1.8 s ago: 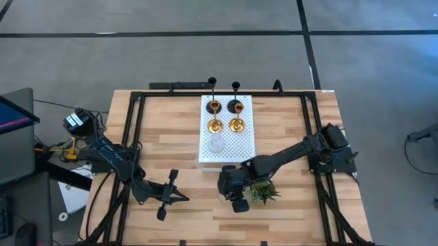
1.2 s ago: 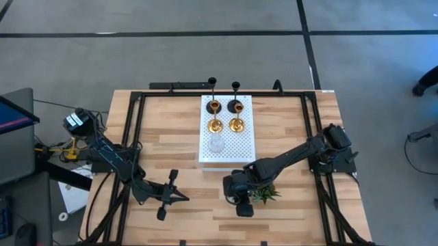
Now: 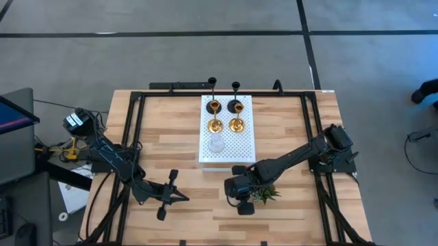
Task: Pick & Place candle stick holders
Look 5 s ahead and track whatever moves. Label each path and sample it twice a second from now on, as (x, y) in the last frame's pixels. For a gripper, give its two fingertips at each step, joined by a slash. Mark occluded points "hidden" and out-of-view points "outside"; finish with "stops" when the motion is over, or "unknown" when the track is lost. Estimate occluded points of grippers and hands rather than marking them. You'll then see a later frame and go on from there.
clear glass candle holder: (231, 193) (233, 193) (233, 192) (237, 185) hidden hidden hidden hidden hidden hidden hidden
robot's right gripper: (235, 198)/(235, 198) (235, 192)/(235, 192) (234, 187)/(234, 187) (236, 176)/(236, 176) (238, 152)/(238, 152) (239, 139)/(239, 139) (242, 138)/(242, 138) (241, 139)/(241, 139) (240, 141)/(240, 139) (238, 142)/(238, 138) (236, 144)/(237, 136)

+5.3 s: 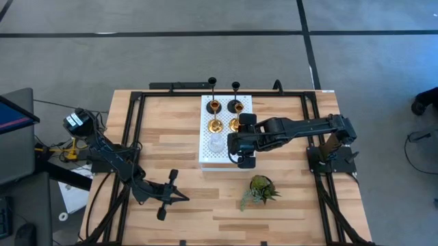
robot's left gripper: (189, 199)/(189, 199) (189, 199)/(189, 199) (189, 199)/(189, 199) (189, 200)/(189, 200) (189, 200)/(189, 200) (189, 196)/(189, 196) (189, 185)/(189, 185) (199, 159)/(199, 159) stops
robot's right gripper: (236, 145)/(237, 135) (234, 145)/(234, 136) (234, 146)/(234, 137) (237, 155)/(236, 146) (250, 170)/(250, 165) (257, 161)/(257, 161) (252, 158)/(252, 158) (260, 144)/(260, 144) (274, 138)/(274, 138) (297, 138)/(297, 138) (302, 137)/(302, 137)

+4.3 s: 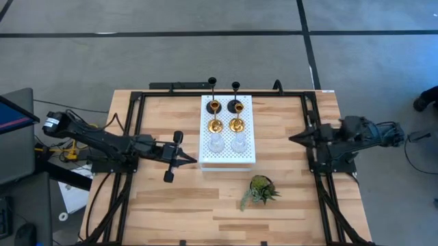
robot's left gripper: (197, 161)/(197, 161) (197, 161)/(197, 161) (197, 161)/(197, 161) (197, 162)/(197, 162) (197, 162)/(197, 162) (197, 162)/(197, 162) (197, 162)/(197, 162) (197, 162)/(197, 162) (189, 154)/(189, 154) (170, 157)/(170, 158) (157, 153)/(157, 154)
robot's right gripper: (288, 138)/(288, 138) (303, 137)/(303, 137) (290, 143)/(290, 143) (278, 150)/(278, 150) (278, 157)/(278, 157) stops

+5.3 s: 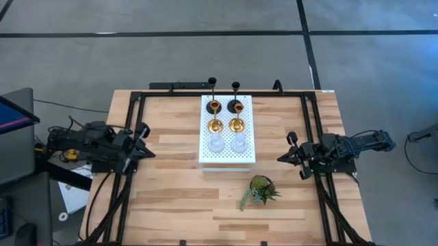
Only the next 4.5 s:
robot's left gripper: (158, 156)/(158, 156) (169, 164)/(169, 164) stops

